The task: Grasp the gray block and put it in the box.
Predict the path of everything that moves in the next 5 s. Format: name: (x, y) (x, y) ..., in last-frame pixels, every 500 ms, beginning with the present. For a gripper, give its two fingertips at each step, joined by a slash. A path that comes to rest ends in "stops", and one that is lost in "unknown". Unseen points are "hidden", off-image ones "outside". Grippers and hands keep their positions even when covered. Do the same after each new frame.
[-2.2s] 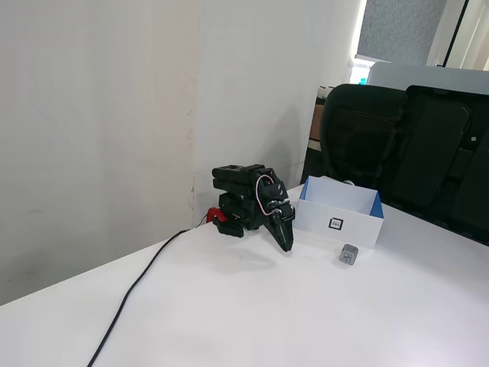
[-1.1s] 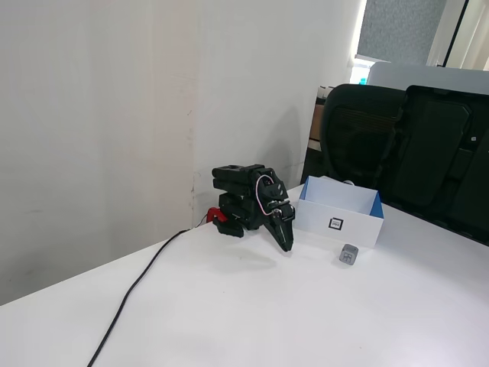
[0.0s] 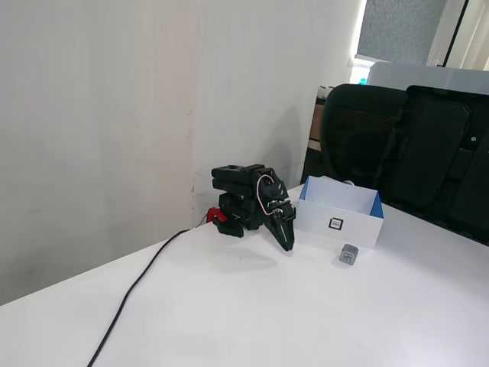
gray block: (348, 255) (348, 255) (348, 255) (348, 255) (348, 255) (348, 255) (348, 255) (348, 255) (346, 253) (347, 248) (362, 227)
black robot gripper: (287, 251)/(292, 249) (290, 247)/(295, 246) (302, 239)/(306, 237) (313, 237)/(318, 237) (325, 239)/(330, 239) (334, 240)/(342, 242) (339, 241)/(355, 245) (338, 245)/(360, 251) (336, 250)/(356, 256) (341, 248)/(356, 253) (355, 228)/(371, 232)

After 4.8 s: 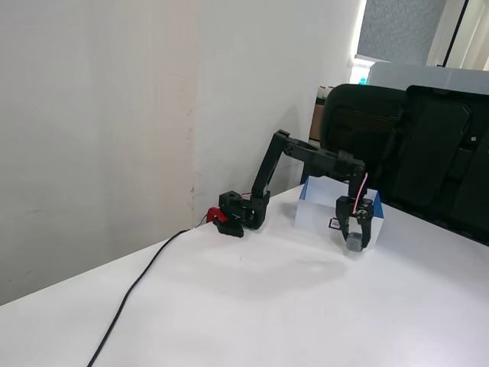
gray block: (355, 242) (368, 207) (362, 189) (351, 181) hidden hidden hidden hidden hidden hidden hidden
black robot gripper: (348, 242)/(364, 248) (361, 209)/(377, 211) (355, 192)/(371, 190) (347, 187)/(358, 184) (349, 189)/(355, 187) (355, 197)/(359, 196) (351, 214)/(356, 214) (328, 230)/(333, 229) (314, 242)/(318, 242) (305, 248)/(309, 247) (298, 253)/(302, 251)

